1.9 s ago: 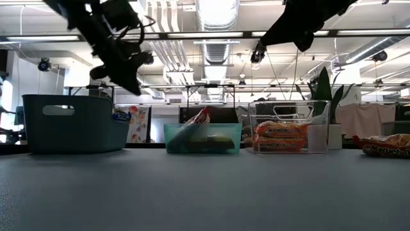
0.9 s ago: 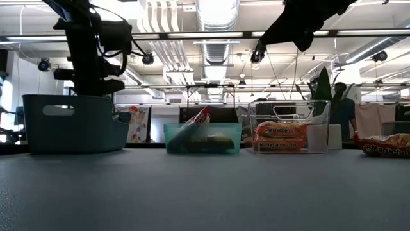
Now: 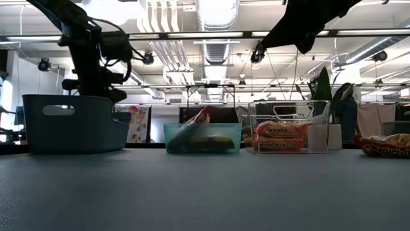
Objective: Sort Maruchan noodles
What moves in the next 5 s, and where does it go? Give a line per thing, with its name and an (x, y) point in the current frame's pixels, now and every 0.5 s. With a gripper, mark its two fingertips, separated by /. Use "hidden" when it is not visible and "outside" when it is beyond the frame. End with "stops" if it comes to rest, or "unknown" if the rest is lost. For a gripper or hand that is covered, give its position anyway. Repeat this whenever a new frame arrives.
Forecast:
red ramen packet: (388, 146) (388, 146) (388, 146) (388, 146) (388, 146) (388, 146) (388, 146) (389, 147) (341, 137) (275, 126) (266, 138)
robot's left gripper: (102, 119)/(102, 119) (99, 113)/(99, 113) (125, 91)/(125, 91) (150, 52)/(150, 52) (152, 51)/(152, 51) (154, 50)/(154, 50) (156, 53)/(156, 53) (157, 52)/(157, 52) (159, 50)/(159, 50) (161, 46)/(161, 46) (164, 43)/(164, 43)
robot's right gripper: (261, 45)/(261, 45) (261, 45)/(261, 45) (263, 45)/(263, 45) (294, 81)/(294, 82) (387, 118)/(387, 118) (373, 130)/(379, 126) (372, 148)/(380, 141) (375, 148)/(375, 148) (346, 126)/(346, 126) (237, 101)/(237, 101) (224, 126)/(230, 130)

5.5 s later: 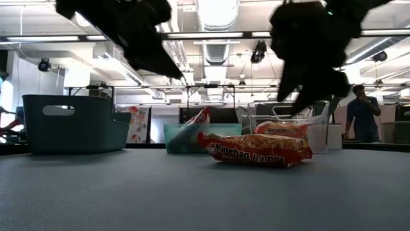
red ramen packet: (256, 150) (255, 150) (254, 150) (249, 148) (247, 145) (248, 135) (251, 115) (255, 87) (254, 59) (258, 62) (253, 80)
robot's left gripper: (181, 77)/(181, 77) (216, 109)/(216, 109) (214, 141)/(214, 141) (208, 161)/(208, 161) (207, 162)/(207, 162) (207, 157)/(207, 157) (200, 132)/(200, 132) (208, 66)/(208, 66) (212, 100)/(212, 100) (207, 112)/(207, 112) (191, 108)/(191, 108)
robot's right gripper: (278, 102)/(289, 114) (305, 118)/(325, 138) (290, 133)/(315, 153) (275, 133)/(298, 152) (255, 142)/(275, 159) (253, 130)/(264, 141) (255, 123)/(262, 132) (264, 82)/(270, 91) (264, 55)/(270, 63) (267, 58)/(273, 66) (261, 73)/(267, 80)

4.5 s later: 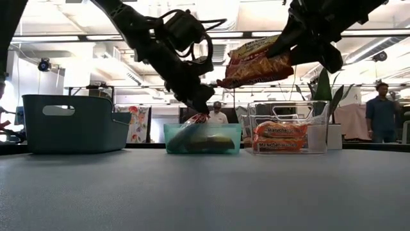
red ramen packet: (258, 62) (253, 80) (243, 88) (233, 96) (218, 105) (204, 107) (207, 111) (210, 115) (212, 120) (210, 124) (209, 127)
red ramen packet: (188, 131) (184, 128) (186, 129) (188, 130) (186, 130) (179, 126) stops
robot's left gripper: (207, 112)/(207, 112) (191, 108)/(191, 108) (176, 108)/(176, 108) (172, 108)/(172, 108) (166, 95)/(166, 95) (152, 104)/(152, 104) (156, 100)/(156, 100) (156, 99)/(156, 99) (160, 95)/(160, 95) (163, 92)/(163, 92) (163, 92)/(163, 92)
robot's right gripper: (267, 58)/(273, 66) (261, 73)/(267, 80) (248, 75)/(254, 82) (238, 88)/(245, 92) (225, 97)/(232, 99) (213, 98)/(219, 101) (211, 107)/(219, 111) (214, 105)/(227, 111) (223, 100)/(232, 102) (221, 99)/(222, 100) (221, 126)/(221, 126)

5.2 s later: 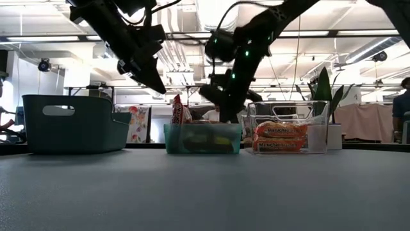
robot's left gripper: (164, 92)/(164, 92) (166, 85)/(166, 85) (169, 76)/(169, 76) (176, 68)/(176, 68) (179, 64)/(179, 64) (182, 60)/(182, 60) (186, 54)/(186, 54) (193, 41)/(193, 41) (195, 38)/(195, 38) (194, 34)/(194, 34) (195, 32)/(195, 32)
robot's right gripper: (221, 123)/(221, 123) (227, 72)/(227, 72) (277, 44)/(278, 46) (360, 64)/(375, 70) outside outside outside outside (341, 66)/(341, 66) (312, 41)/(312, 41) (308, 9)/(308, 9)

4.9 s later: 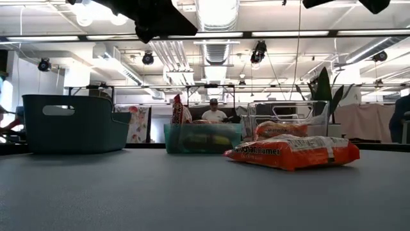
orange ramen packet: (294, 152) (294, 152) (294, 152) (294, 152) (294, 151) (294, 151) (295, 151) (295, 151) (292, 143) (290, 135) (284, 77)
robot's left gripper: (195, 31)/(195, 31) (214, 65)/(214, 65) (243, 83)/(243, 83) (258, 104)/(258, 104) (266, 143)/(266, 143) (250, 162)/(250, 162) (254, 124)/(254, 124) (249, 160)/(249, 160) (248, 163)/(248, 163) (246, 158)/(246, 158) (224, 94)/(224, 94)
robot's right gripper: (305, 6)/(305, 6) (336, 80)/(336, 80) (339, 94)/(351, 106) (330, 120)/(353, 137) (310, 126)/(331, 141) (303, 129)/(323, 151) (308, 138)/(327, 159) (300, 133)/(318, 154) (283, 127)/(299, 151) (283, 128)/(291, 140) (273, 70)/(277, 82)

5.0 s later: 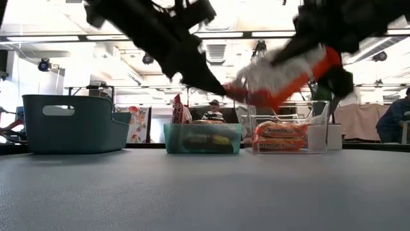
orange ramen packet: (284, 77) (284, 60) (288, 81) (284, 108) (284, 125) (281, 127) (282, 131) (288, 143) stops
robot's left gripper: (224, 94)/(224, 94) (207, 33)/(207, 33) (206, 35)/(206, 35) (206, 37)/(206, 37) (206, 36)/(206, 36) (206, 37)/(206, 37) (206, 36)/(206, 36) (206, 36)/(206, 36) (200, 41)/(200, 41) (98, 59)/(98, 59) outside
robot's right gripper: (273, 70)/(277, 82) (283, 36)/(285, 40) (295, 81)/(293, 80) (291, 106)/(288, 104) (290, 124)/(287, 121) (285, 123)/(281, 119) (285, 114)/(281, 108) (272, 92)/(273, 86) (275, 68)/(277, 73) (262, 35)/(263, 46) (251, 36)/(252, 44)

